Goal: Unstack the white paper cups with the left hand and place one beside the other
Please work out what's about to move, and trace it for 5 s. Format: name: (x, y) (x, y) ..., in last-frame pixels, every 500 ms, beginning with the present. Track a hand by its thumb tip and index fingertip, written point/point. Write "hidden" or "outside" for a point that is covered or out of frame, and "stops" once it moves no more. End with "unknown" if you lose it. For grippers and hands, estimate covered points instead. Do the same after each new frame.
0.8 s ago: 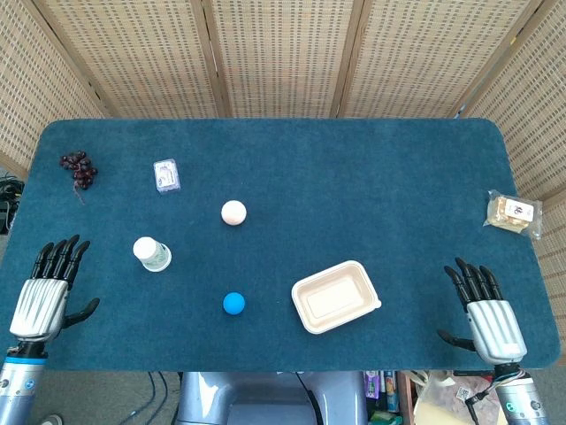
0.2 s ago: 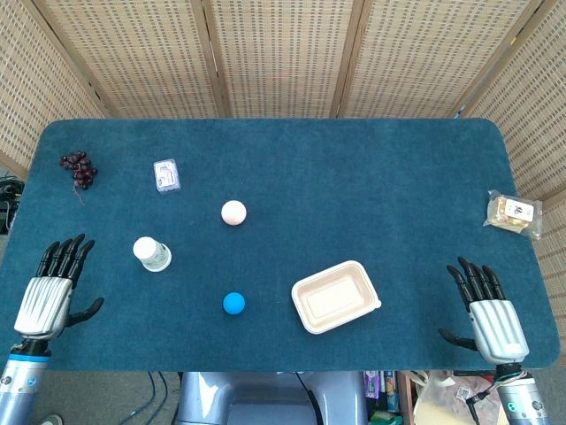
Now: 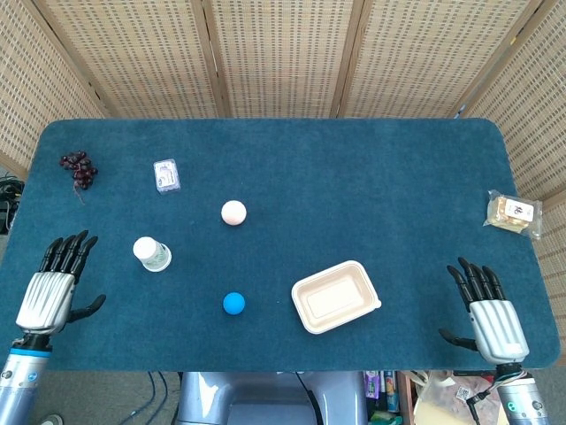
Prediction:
white paper cup: (152, 254) (152, 254) (152, 254) (152, 254) (152, 254) (152, 254) (152, 254) (152, 252) (150, 246) (132, 225) (99, 231)
left robot hand: (104, 297)/(96, 238) (103, 274)/(107, 228) (120, 262)/(127, 219) (129, 262)/(136, 222) (136, 264)/(142, 225) (141, 263)/(146, 229) (144, 262)/(148, 234) (144, 261)/(148, 234) (142, 258)/(147, 230) (121, 238)/(123, 208) (88, 242)/(90, 212)

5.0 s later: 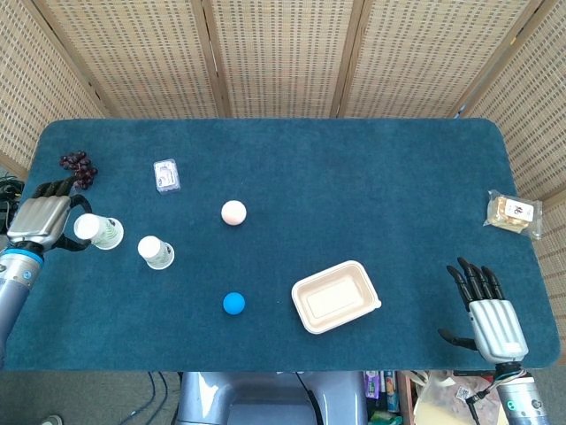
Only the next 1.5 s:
white paper cup: (99, 231) (105, 249) (111, 252) (111, 252)
left robot hand: (88, 242)/(90, 212) (96, 258)/(97, 230) (101, 263)/(104, 217) (107, 263)/(104, 205)

